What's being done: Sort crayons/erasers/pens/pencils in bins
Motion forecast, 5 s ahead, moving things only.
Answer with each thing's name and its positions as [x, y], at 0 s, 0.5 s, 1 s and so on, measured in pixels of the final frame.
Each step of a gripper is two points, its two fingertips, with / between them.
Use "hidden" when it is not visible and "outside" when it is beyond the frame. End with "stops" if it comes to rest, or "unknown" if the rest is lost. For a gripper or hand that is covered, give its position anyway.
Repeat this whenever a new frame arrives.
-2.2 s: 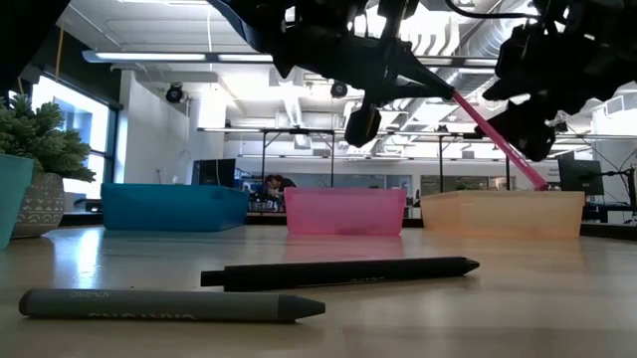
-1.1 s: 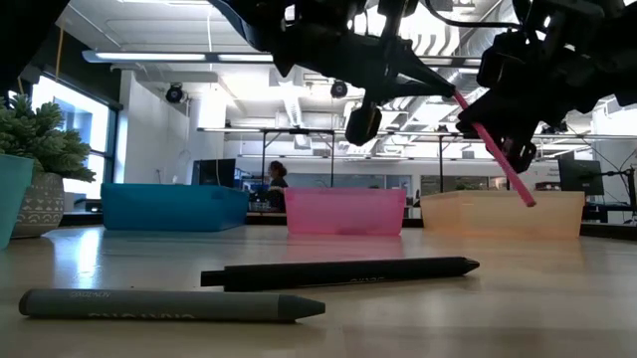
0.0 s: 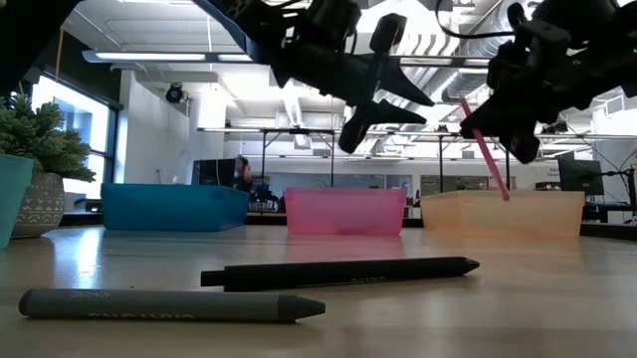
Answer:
pink pencil: [485, 149] [471, 130] [476, 156] [490, 185] hidden hidden hidden hidden hidden hidden hidden
robot's left gripper: [425, 115]/[431, 102] [411, 103]/[415, 94] [366, 117]/[369, 115] [290, 131]/[291, 131] [266, 134]/[266, 134] [258, 133]/[262, 131] [207, 135]/[214, 132] [197, 129]/[198, 124] [198, 123]/[195, 115] [185, 113]/[179, 100] [135, 86]/[131, 60]
robot's right gripper: [462, 131]/[462, 132] [455, 115]/[455, 115] [462, 150]/[462, 150] [479, 190]/[479, 190] [479, 194]/[483, 194] [476, 168]/[486, 171] [489, 135]/[500, 143] [521, 113]/[535, 123] [545, 82]/[562, 101] [482, 14]/[494, 43] [565, 21]/[569, 46]

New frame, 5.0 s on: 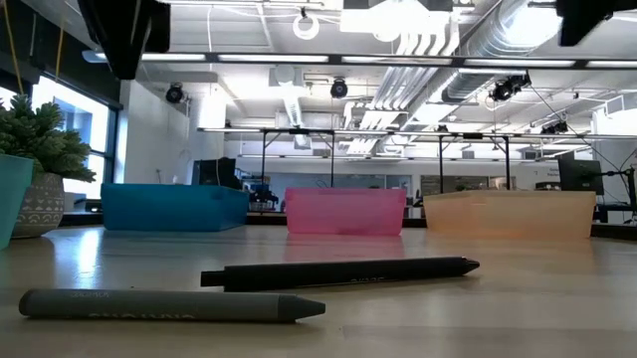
robot's left gripper: [135, 86]/[131, 60] [84, 55]/[61, 8] [94, 58]/[68, 12] [99, 59]/[73, 15] [95, 58]/[69, 12] outside [62, 26]/outside outside outside outside outside
robot's right gripper: [565, 21]/[569, 46] outside outside outside outside outside outside outside outside outside outside

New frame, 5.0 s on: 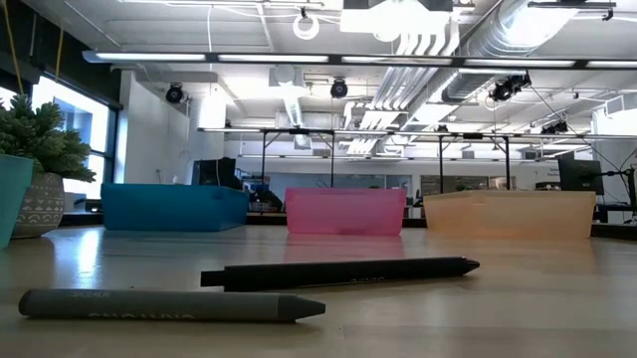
robot's right gripper: outside outside outside outside outside outside outside [375, 27]/[366, 62] [399, 63]/[381, 94] [439, 152]/[416, 165] [481, 214]/[444, 216]

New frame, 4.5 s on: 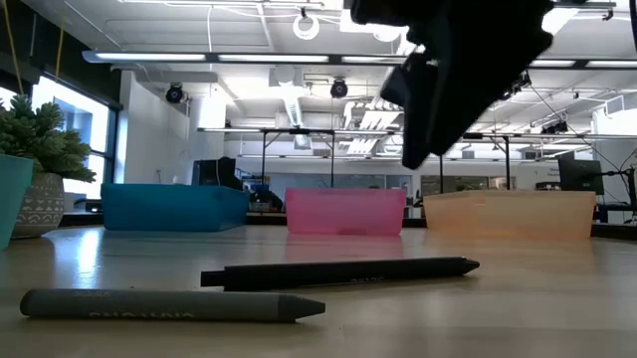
black pen: [340, 272] [340, 272] [340, 272] [341, 272] [343, 271] [346, 263] [352, 235] [357, 208] [364, 98] [360, 9] hidden
robot's left gripper: outside outside outside outside outside outside outside outside outside [102, 13]/outside outside
robot's right gripper: [439, 152]/[416, 165] [481, 214]/[444, 216] [487, 277]/[452, 266] [484, 288]/[463, 281] [477, 287]/[472, 285] [478, 287]/[475, 285] [478, 268]/[475, 267] [497, 247]/[494, 247] [500, 109]/[498, 112] outside outside

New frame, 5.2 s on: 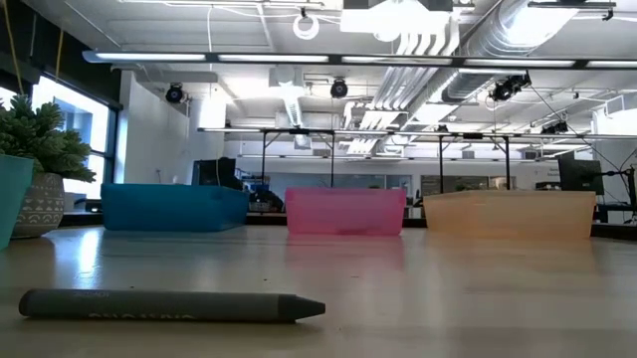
black pen: hidden hidden hidden hidden hidden [317, 2] [279, 68] [238, 114] [201, 142] [179, 172] hidden
robot's left gripper: outside outside outside outside outside outside [289, 63]/[289, 61] [246, 112]/[247, 112] [201, 138]/[202, 138] [190, 171]/[191, 171] [188, 184]/[191, 184]
robot's right gripper: outside outside outside outside outside outside outside [358, 51]/[365, 52] [375, 80]/[380, 80] [380, 91]/[385, 92] [376, 87]/[381, 92]

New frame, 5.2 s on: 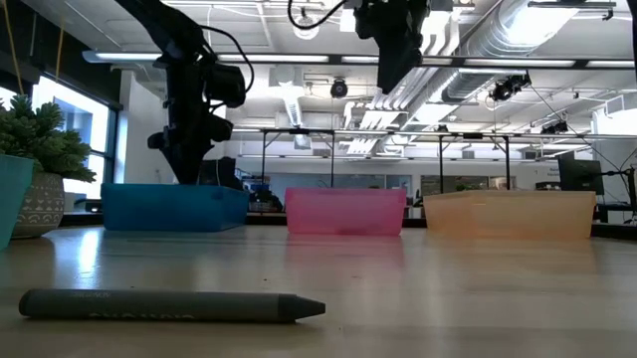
robot's left gripper: [187, 184]/[192, 183] [199, 162]/[206, 160] [222, 130]/[228, 127] [229, 98]/[233, 93] [210, 30]/[210, 17] outside [197, 3]/outside [197, 5]/outside [200, 8]/outside [194, 11]/outside [148, 32]/[141, 17]
robot's right gripper: [382, 87]/[386, 93] [419, 125]/[423, 129] [468, 147]/[473, 151] [516, 132]/[533, 137] [567, 118]/[591, 123] outside outside outside outside outside outside

